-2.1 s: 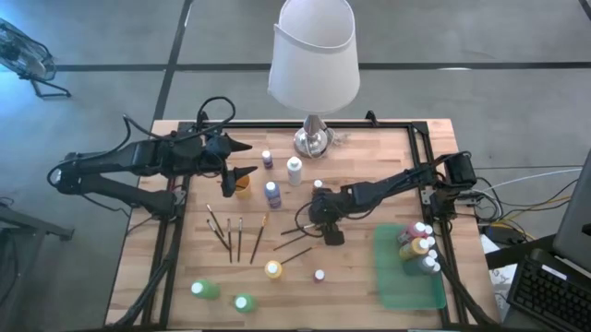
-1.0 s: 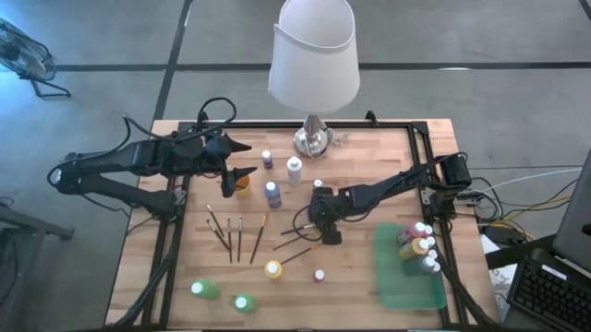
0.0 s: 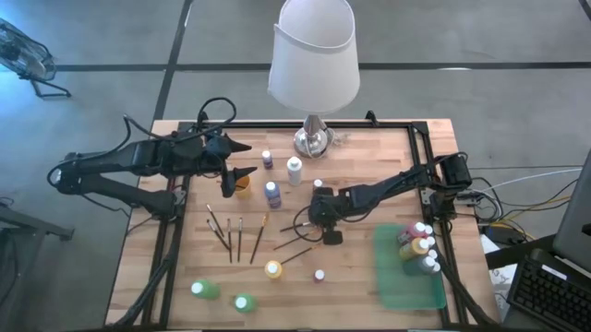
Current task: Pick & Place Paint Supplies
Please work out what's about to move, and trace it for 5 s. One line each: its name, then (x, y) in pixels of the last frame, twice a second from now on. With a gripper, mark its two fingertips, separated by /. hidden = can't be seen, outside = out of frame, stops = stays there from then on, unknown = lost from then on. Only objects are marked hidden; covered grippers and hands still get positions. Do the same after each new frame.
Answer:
black paintbrush with silver ferrule: (302, 225) (307, 223) (309, 226) (308, 236) (303, 248) (296, 245) (288, 242) stops
robot's left gripper: (251, 148)/(257, 167) (251, 148)/(257, 167) (256, 157)/(261, 173) (286, 195)/(287, 206) (295, 219)/(299, 225) (299, 228)/(301, 235) (298, 232)/(298, 237) (299, 230)/(300, 235) stops
robot's right gripper: (316, 220)/(316, 220) (322, 219)/(322, 219) (329, 216)/(329, 216) (326, 226)/(326, 226) (320, 230)/(320, 230) (311, 230)/(311, 230) (306, 220)/(306, 220) (303, 224)/(303, 224) (302, 223)/(302, 223) (302, 223)/(302, 223) (304, 220)/(304, 218)

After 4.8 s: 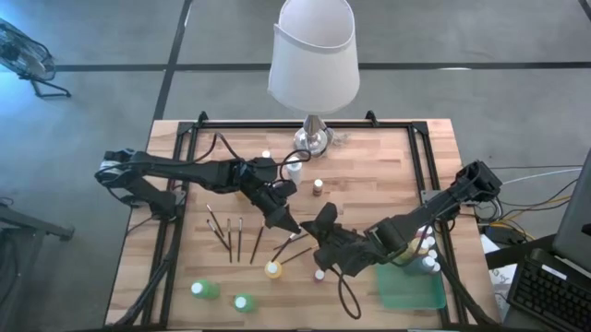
black paintbrush with silver ferrule: (286, 243) (287, 238) (279, 210) (265, 172) (255, 151) (247, 152) (242, 160) (238, 168) (238, 173) (239, 178) (240, 181)
robot's left gripper: (300, 230)/(300, 231) (300, 229)/(300, 230) (286, 200)/(286, 201) (270, 160)/(270, 161) (255, 138)/(256, 139) (244, 139)/(245, 139) (243, 154)/(243, 155) (236, 161)/(237, 162) (236, 166)/(237, 166) (241, 171)/(241, 171) (243, 174)/(244, 174)
robot's right gripper: (302, 223)/(302, 223) (316, 218)/(316, 209) (332, 204)/(337, 191) (332, 188)/(337, 177) (326, 181)/(329, 172) (331, 177)/(334, 172) stops

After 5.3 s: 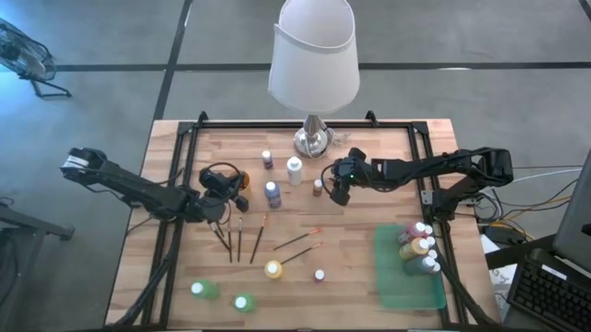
robot's left gripper: (243, 174)/(244, 175) (243, 175)/(246, 177) (243, 169)/(249, 174) (247, 152)/(253, 157) (253, 152)/(257, 159) stops
robot's right gripper: (330, 178)/(334, 170) (331, 177)/(333, 171) (331, 176)/(333, 172) (331, 176)/(333, 173) (330, 174)/(331, 172) (323, 171)/(325, 167) (312, 161)/(315, 154) (307, 153)/(311, 145) (324, 204)/(323, 195) (332, 229)/(331, 221) (326, 232)/(324, 220)

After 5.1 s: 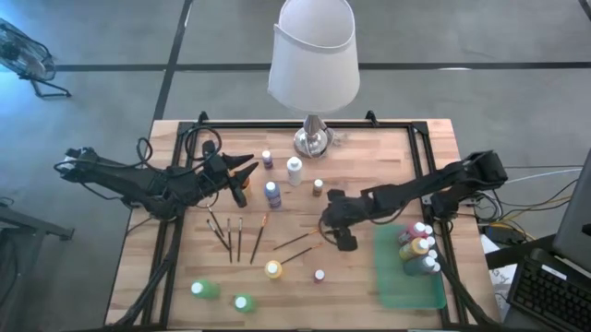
thin paintbrush with orange bristles: (296, 240) (296, 240) (296, 240) (296, 240) (297, 240) (309, 221) (309, 215) (298, 228) (290, 236) (285, 239) (291, 243)
robot's left gripper: (253, 155)/(258, 162) (253, 157)/(258, 163) (253, 157)/(258, 164) (253, 157)/(258, 164) (253, 157)/(258, 164) (255, 160)/(259, 166) (263, 168)/(266, 175) (281, 189)/(284, 194) (294, 211)/(295, 216) stops
robot's right gripper: (325, 233)/(323, 221) (322, 236)/(320, 226) (320, 236)/(318, 225) (320, 232)/(319, 228) (322, 230)/(322, 230) (337, 210)/(337, 210) (338, 199)/(338, 199) (321, 214)/(321, 214) (312, 217)/(312, 217) (305, 217)/(305, 217) (300, 211)/(300, 211)

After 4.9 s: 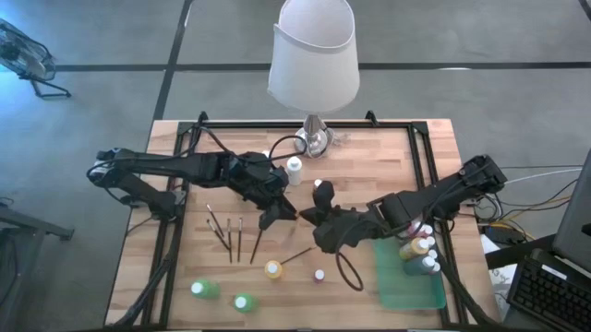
thin paintbrush with orange bristles: (289, 242) (301, 249) (298, 240) (297, 234) (297, 231) (297, 228) (295, 218) (278, 181) (255, 152) (244, 149) (238, 155)
robot's left gripper: (296, 212)/(296, 218) (296, 213)/(296, 218) (298, 211)/(298, 217) (299, 210)/(299, 216) (299, 212)/(299, 214) (299, 213)/(299, 214) (295, 205)/(295, 205) (276, 169)/(276, 170) (249, 141)/(249, 142) (238, 138)/(238, 139) (237, 147)/(238, 148)
robot's right gripper: (301, 212)/(301, 212) (300, 216)/(300, 216) (300, 210)/(300, 210) (296, 206)/(296, 206) (297, 204)/(297, 204) (297, 204)/(297, 204) (313, 189)/(314, 180) (327, 186)/(330, 172) (326, 177)/(330, 166) (324, 169)/(328, 160) (324, 171)/(328, 162)

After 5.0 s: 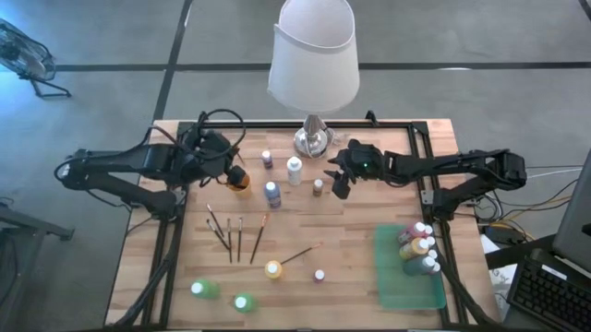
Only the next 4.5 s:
thin paintbrush with orange bristles: (238, 155) (235, 169) (235, 176) (235, 181) (235, 183) (235, 183) hidden hidden hidden hidden
robot's left gripper: (237, 147)/(238, 148) (236, 161)/(236, 162) (237, 170)/(237, 170) (237, 174)/(238, 175) (239, 176)/(240, 177) (239, 178)/(241, 180) (238, 174)/(244, 179) (243, 158)/(249, 165) (246, 156)/(252, 163) (261, 181)/(265, 191)
robot's right gripper: (324, 171)/(328, 162) (324, 171)/(328, 162) (325, 171)/(328, 163) (325, 170)/(328, 164) (326, 169)/(327, 165) (326, 168)/(327, 166) (326, 169)/(327, 165) (325, 170)/(328, 164) (323, 169)/(326, 161) (315, 184)/(316, 175)

